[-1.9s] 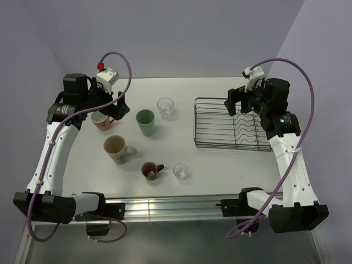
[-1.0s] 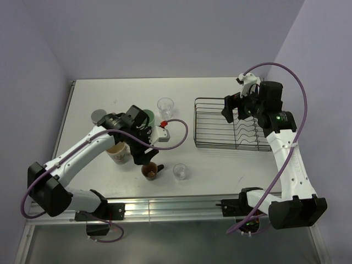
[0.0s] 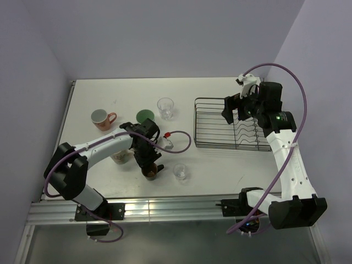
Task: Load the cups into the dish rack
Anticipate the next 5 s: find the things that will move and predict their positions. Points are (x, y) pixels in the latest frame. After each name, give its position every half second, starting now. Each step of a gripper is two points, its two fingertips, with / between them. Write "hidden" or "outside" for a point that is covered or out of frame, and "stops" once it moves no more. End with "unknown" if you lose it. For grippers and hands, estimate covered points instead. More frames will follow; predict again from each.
small dark brown mug: (151, 171) (151, 168) (149, 131) (147, 121) (148, 121) (152, 125) (153, 124) (153, 124) (154, 123) (173, 103) (231, 88)
robot's left gripper: (145, 166)/(147, 170) (147, 162)/(148, 163) (148, 126)/(148, 127) (131, 108)/(132, 109) (140, 119)/(141, 119) (145, 123)/(146, 124) (147, 123)/(147, 123) (147, 123)/(147, 124) (144, 121)/(148, 125) (138, 118)/(148, 126) (132, 104)/(146, 121)
robot's right gripper: (222, 113)/(240, 105) (222, 114)/(239, 107) (218, 107)/(235, 102) (203, 104)/(210, 103) (183, 112)/(184, 113) (168, 130)/(169, 128) (159, 131)/(161, 131) (157, 132)/(158, 131) (159, 130)/(159, 130) (176, 110)/(177, 110) (234, 89)/(236, 89)

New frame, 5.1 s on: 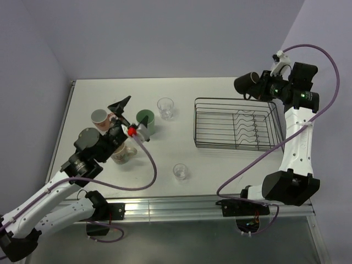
small dark brown mug: (247, 84) (263, 99) (266, 105) (267, 110) (266, 115) (264, 117) (264, 118) stops
robot's left gripper: (131, 97)/(148, 116) (136, 108)/(154, 119) (140, 112)/(157, 118) (141, 107)/(158, 110) (141, 107)/(158, 110) (142, 108)/(158, 111) (142, 108)/(158, 111) (143, 108)/(159, 111) (143, 108)/(159, 112) (143, 108)/(159, 112) (144, 113)/(159, 119)
robot's right gripper: (247, 91)/(249, 91) (265, 105)/(267, 105) (266, 111)/(269, 111) (267, 115)/(269, 115) (266, 118)/(268, 119) (264, 121)/(266, 121) (264, 121)/(266, 121) (263, 123)/(265, 123) (260, 124)/(269, 124) (261, 123)/(270, 124) (264, 114)/(275, 115)

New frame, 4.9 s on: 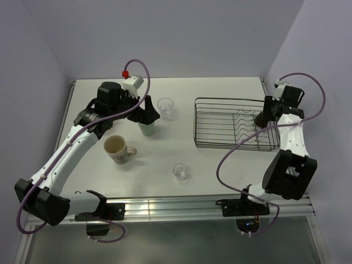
small clear glass: (180, 172) (180, 172) (180, 172) (180, 172) (178, 171) (173, 143) (158, 111) (159, 117) (162, 117) (164, 118) (167, 120)
robot's left gripper: (144, 111)/(159, 116) (161, 139)/(170, 152) (171, 155)/(179, 165) (174, 163)/(179, 170) (176, 168)/(176, 168) (169, 134)/(169, 135) (151, 107)/(151, 107) (152, 116)/(152, 116) (154, 116)/(154, 116) (157, 117)/(157, 117) (160, 119)/(160, 119)
robot's right gripper: (264, 116)/(275, 116) (257, 106)/(275, 106) (251, 113)/(272, 111) (251, 114)/(272, 111) (249, 116)/(269, 113) (238, 106)/(254, 106) (203, 103)/(210, 104) (181, 101)/(181, 105) (174, 106)/(172, 109) (171, 110)/(167, 113) (169, 111)/(166, 113)

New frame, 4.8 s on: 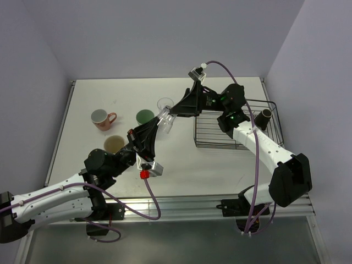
small clear glass: (167, 119) (168, 121) (168, 122) (192, 104) (226, 108) (262, 120) (265, 124) (267, 129) (269, 131) stops
robot's left gripper: (159, 119)/(160, 119) (161, 120)/(161, 121) (158, 118)/(164, 125) (150, 116)/(163, 132) (156, 112)/(168, 133) (146, 107)/(163, 117) (133, 103)/(150, 107) stops
robot's right gripper: (170, 110)/(166, 113) (168, 112)/(167, 114) (169, 113)/(168, 115) (193, 96)/(193, 97) (231, 94)/(239, 94) (258, 113)/(269, 112) (263, 121)/(274, 122) (263, 125)/(274, 126) (266, 126)/(277, 127) stops

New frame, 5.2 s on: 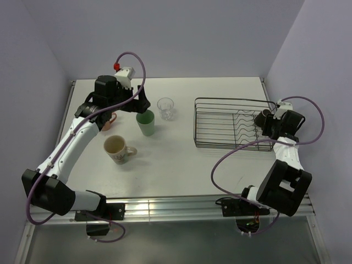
robot's left gripper: (132, 101)/(150, 104) (133, 101)/(150, 104) (133, 101)/(150, 104) (133, 101)/(150, 104) (132, 100)/(149, 104) (132, 100)/(149, 104) (130, 100)/(147, 103) (113, 107)/(130, 113) (103, 133)/(118, 138) (97, 138)/(112, 141) (103, 144)/(116, 146)
robot's right gripper: (265, 128)/(275, 129) (264, 130)/(274, 131) (264, 130)/(274, 131) (264, 130)/(274, 131) (262, 130)/(274, 131) (264, 125)/(278, 126) (259, 109)/(278, 110) (227, 94)/(246, 89) (210, 106)/(227, 101) (209, 109)/(227, 104) (208, 109)/(226, 104)

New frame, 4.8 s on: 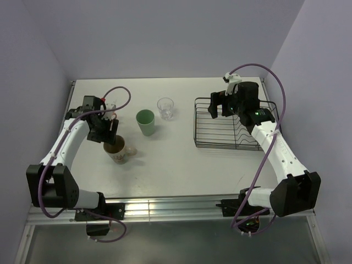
large cream patterned mug: (118, 150) (118, 150) (121, 147) (118, 132) (115, 118) (114, 107) stops
robot's left gripper: (101, 142)/(115, 144) (108, 147)/(117, 148) (112, 147)/(115, 148) (105, 125)/(109, 126) (92, 102)/(96, 104) (100, 97)/(104, 100) (100, 95)/(104, 98) (99, 96)/(103, 98) (99, 96)/(103, 99) (99, 97)/(103, 99) (92, 91)/(110, 103)
robot's right gripper: (208, 109)/(226, 104) (208, 109)/(226, 104) (208, 109)/(225, 104) (206, 104)/(223, 99) (186, 104)/(196, 103) (156, 113)/(160, 115) (133, 119)/(133, 118) (122, 123)/(121, 124) (120, 122)/(119, 123) (120, 122)/(119, 122) (123, 119)/(123, 120)

